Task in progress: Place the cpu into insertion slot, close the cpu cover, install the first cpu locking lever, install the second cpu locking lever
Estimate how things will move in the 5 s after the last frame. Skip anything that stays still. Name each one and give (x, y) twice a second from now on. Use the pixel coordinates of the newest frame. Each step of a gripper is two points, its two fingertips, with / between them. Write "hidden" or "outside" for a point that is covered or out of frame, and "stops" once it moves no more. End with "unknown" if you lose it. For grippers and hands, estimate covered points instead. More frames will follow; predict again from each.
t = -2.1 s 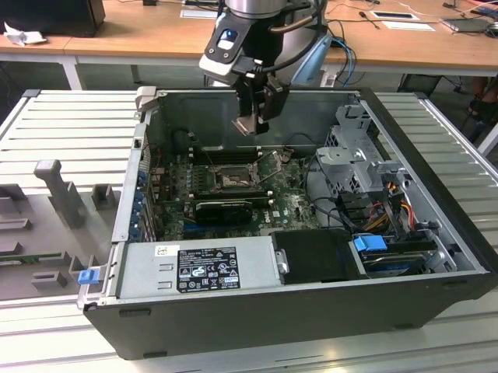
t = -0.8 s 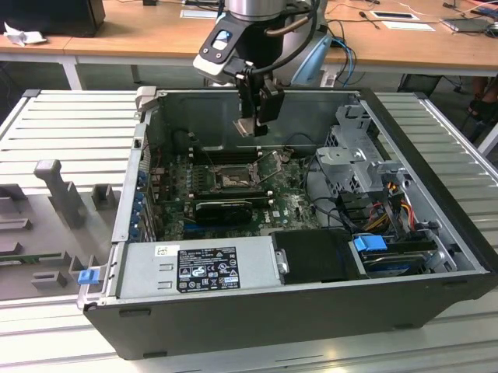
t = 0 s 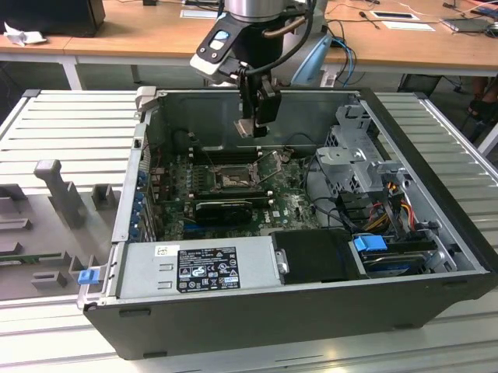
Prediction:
silver CPU chip: (250, 127) (250, 128) (250, 129) (251, 129) (250, 131) (250, 134) (249, 136) (249, 138) stops
gripper: (259, 137)/(250, 121) (258, 137)/(251, 122) (258, 138)/(251, 122) (258, 138)/(251, 122) (258, 140)/(252, 124) (257, 144)/(251, 128) (257, 146)/(251, 130) (256, 148)/(251, 132) stops

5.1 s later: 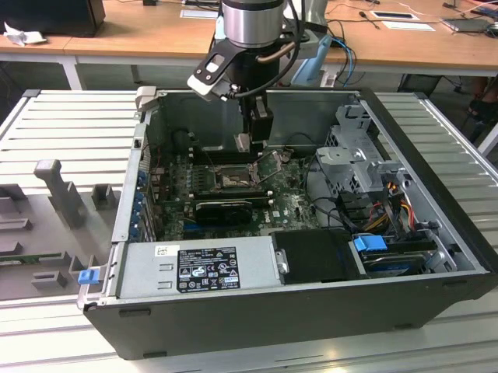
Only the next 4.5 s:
silver CPU chip: (248, 142) (248, 144) (248, 145) (247, 146) (247, 147) (247, 148) (247, 150) (247, 152) stops
gripper: (255, 152)/(250, 136) (255, 154)/(250, 137) (255, 155)/(249, 139) (254, 156)/(249, 140) (254, 157)/(249, 141) (254, 158)/(249, 142) (254, 158)/(249, 142) (253, 160)/(249, 144) (253, 164)/(249, 147) (252, 165)/(249, 149)

